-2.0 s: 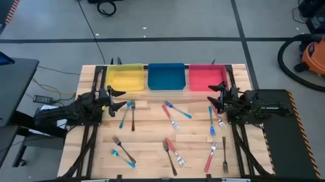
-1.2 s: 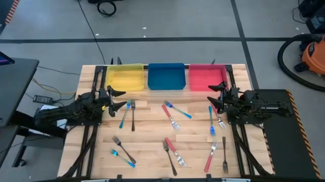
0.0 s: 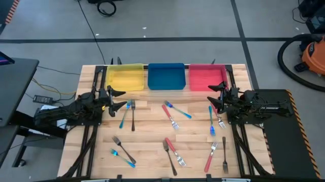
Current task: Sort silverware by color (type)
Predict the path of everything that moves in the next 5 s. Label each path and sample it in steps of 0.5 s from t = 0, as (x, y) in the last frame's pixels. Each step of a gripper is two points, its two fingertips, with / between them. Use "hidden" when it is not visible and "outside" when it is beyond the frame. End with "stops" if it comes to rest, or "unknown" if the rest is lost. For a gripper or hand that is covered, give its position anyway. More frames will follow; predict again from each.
robot's left gripper: (126, 93)/(127, 102) (126, 93)/(127, 102) (126, 93)/(127, 102) (126, 93)/(127, 102) (125, 91)/(126, 100) (124, 90)/(125, 99) (122, 88)/(123, 97) (123, 83)/(124, 94) (128, 88)/(131, 97) (132, 89)/(135, 98) (133, 88)/(136, 97)
robot's right gripper: (207, 97)/(208, 86) (207, 97)/(208, 86) (207, 96)/(208, 86) (209, 95)/(209, 85) (214, 92)/(214, 82) (215, 91)/(214, 81) (210, 93)/(209, 82) (203, 94)/(203, 81) (199, 97)/(199, 84) (192, 109)/(189, 97) (190, 109)/(188, 104)

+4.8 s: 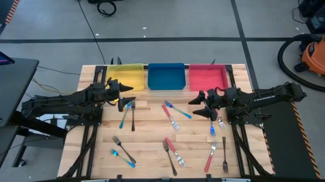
robot's right gripper: (193, 112)/(188, 104) (185, 108)/(186, 108) (180, 117)/(183, 118) (176, 123)/(180, 126) (175, 125)/(180, 126) stops

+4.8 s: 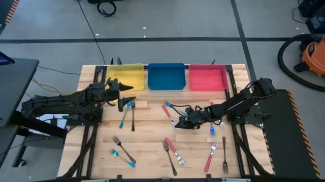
pink-handled fork: (171, 117) (171, 117) (171, 117) (171, 117) (171, 117) (170, 117) (166, 119) (163, 114) (176, 99) (198, 81) (206, 78)
robot's right gripper: (175, 127)/(181, 128) (175, 126)/(181, 129) (175, 126)/(182, 128) (171, 130)/(177, 132) (172, 128)/(179, 129) (175, 130)/(178, 130) (176, 129)/(176, 129) (174, 124)/(174, 124) (187, 103)/(187, 103) (209, 92)/(209, 92) (216, 88)/(217, 88)

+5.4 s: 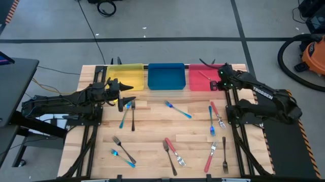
robot's right gripper: (218, 88)/(218, 88) (217, 85)/(217, 85) (217, 84)/(217, 84) (216, 84)/(217, 84) (215, 83)/(217, 83) (211, 78)/(213, 78) (210, 77)/(212, 77) (191, 84)/(192, 83) (175, 93)/(176, 91) (169, 99)/(169, 97) (167, 100)/(168, 98)

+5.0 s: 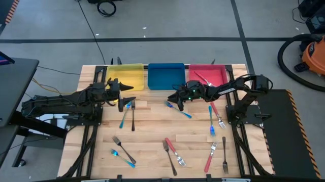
robot's right gripper: (167, 100)/(168, 98) (167, 95)/(167, 93) (167, 93)/(167, 91) (166, 98)/(167, 95) (161, 103)/(162, 101) (165, 102)/(165, 100) (165, 103)/(166, 100) (165, 105)/(165, 103) (165, 103)/(165, 101) (165, 106)/(166, 103) (162, 105)/(163, 102)

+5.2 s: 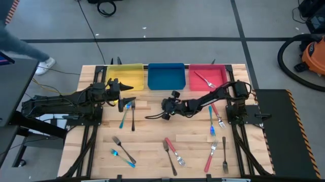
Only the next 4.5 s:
iridescent blue fork: hidden hidden hidden hidden (176, 101) (176, 99) (175, 97) (173, 95) (172, 89) (173, 82)
robot's right gripper: (162, 104)/(163, 101) (162, 105)/(163, 102) (162, 104)/(164, 101) (163, 102)/(164, 100) (164, 101)/(164, 101) (164, 100)/(164, 100) (163, 99)/(163, 99) (161, 97)/(161, 97) (161, 89)/(161, 89) (163, 81)/(163, 81)

